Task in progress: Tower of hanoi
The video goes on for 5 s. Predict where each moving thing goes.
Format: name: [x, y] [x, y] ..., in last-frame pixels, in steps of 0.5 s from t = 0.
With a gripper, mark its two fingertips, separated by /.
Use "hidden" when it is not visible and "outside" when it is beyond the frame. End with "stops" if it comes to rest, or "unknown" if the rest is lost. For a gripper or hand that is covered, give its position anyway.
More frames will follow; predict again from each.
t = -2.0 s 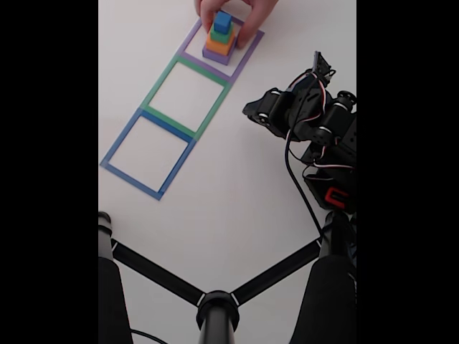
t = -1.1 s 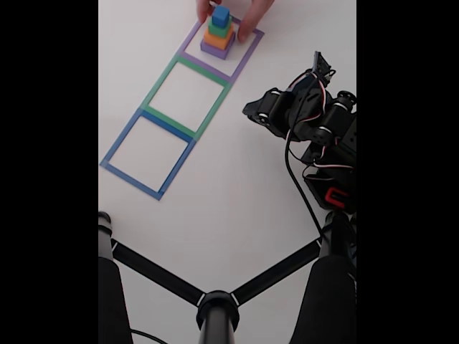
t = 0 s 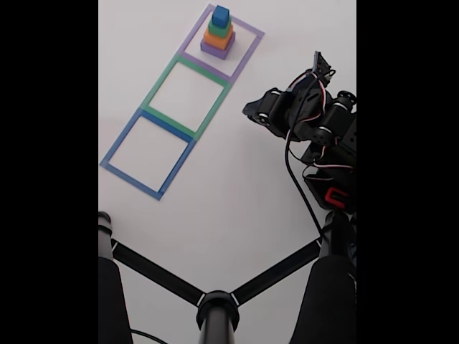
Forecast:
black robot gripper: [244, 112]/[247, 107] [244, 112]/[247, 107] [243, 111]/[246, 106] [232, 88]/[235, 83] [218, 60]/[220, 55] [229, 34]/[233, 27] [248, 17]/[259, 6] [242, 30]/[264, 14] [235, 40]/[266, 18] [224, 33]/[256, 12] [215, 28]/[247, 8]

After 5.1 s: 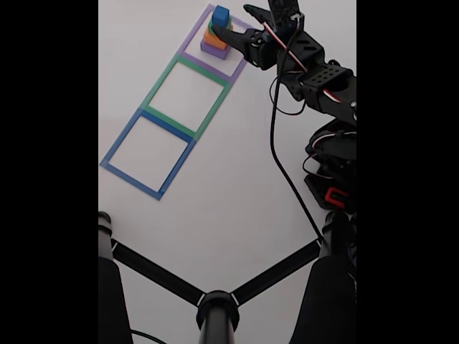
small blue cube: [221, 16] [221, 16] [221, 16] [221, 17] [220, 17] [219, 16] [217, 19] hidden [224, 4] [231, 30] [213, 58]
black robot gripper: [213, 27]/[245, 7] [206, 27]/[237, 7] [201, 27]/[232, 6] [198, 26]/[226, 5] [201, 22]/[223, 6] [209, 17]/[223, 7] [205, 17]/[220, 7] [201, 2]/[215, 0] [215, 13]/[230, 3] [220, 39]/[236, 24] [203, 65]/[217, 50]

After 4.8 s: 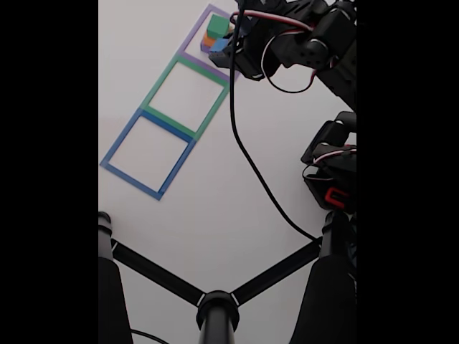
small blue cube: [221, 48] [202, 74] [195, 85] [191, 90] [184, 90] stops
black robot gripper: [210, 56]/[225, 41] [192, 80]/[205, 64] [186, 89]/[196, 74] [183, 95]/[194, 81] [176, 95]/[186, 81] [171, 102]/[185, 79] [198, 77]/[207, 63] [226, 52]/[233, 43] [258, 27]/[266, 18] [252, 26]/[266, 15] [228, 39]/[252, 22]

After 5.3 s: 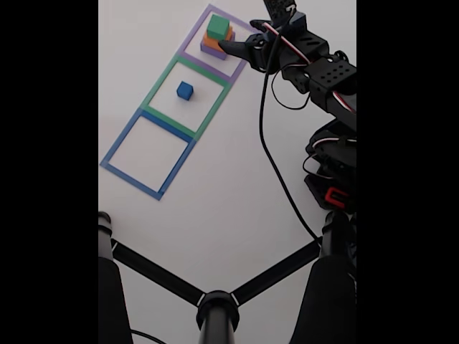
green cube: [218, 28] [218, 28] [218, 28] [218, 28] [218, 28] [218, 27] [219, 19] [219, 12] [223, 23] [230, 46] [220, 88]
black robot gripper: [219, 44]/[251, 22] [208, 41]/[243, 14] [200, 40]/[235, 13] [195, 41]/[229, 14] [198, 40]/[228, 17] [202, 34]/[227, 17] [206, 28]/[229, 11] [209, 21]/[231, 5] [215, 34]/[236, 14] [223, 60]/[244, 33] [216, 102]/[231, 71]

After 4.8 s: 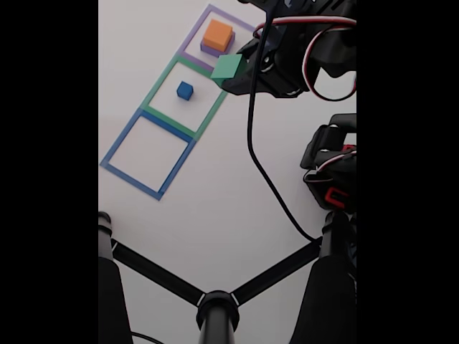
green cube: [227, 70] [209, 115] [182, 138] [172, 142] [162, 146] [151, 150] stops
black robot gripper: [222, 85]/[240, 54] [207, 128]/[217, 97] [180, 150]/[187, 125] [170, 154]/[176, 129] [159, 158]/[165, 134] [149, 162]/[153, 139] [150, 161]/[155, 134] [166, 134]/[170, 116] [200, 102]/[204, 91] [229, 79]/[238, 65] [223, 81]/[239, 59]

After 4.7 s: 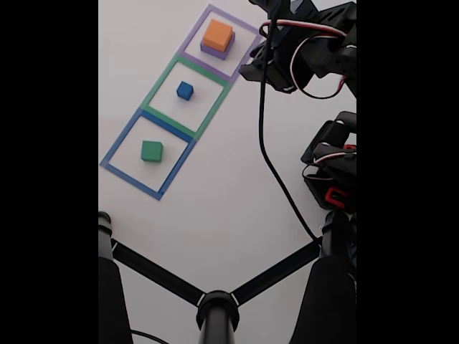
small blue cube: [185, 91] [185, 91] [185, 91] [185, 91] [185, 91] [185, 91] [184, 87] [182, 82] [211, 68] [225, 68] [217, 90]
black robot gripper: [240, 70]/[251, 54] [212, 88]/[231, 63] [193, 94]/[214, 66] [183, 99]/[202, 71] [177, 104]/[195, 77] [171, 107]/[188, 81] [173, 97]/[187, 77] [175, 88]/[186, 73] [204, 79]/[217, 59] [219, 82]/[231, 59] [211, 103]/[222, 80]

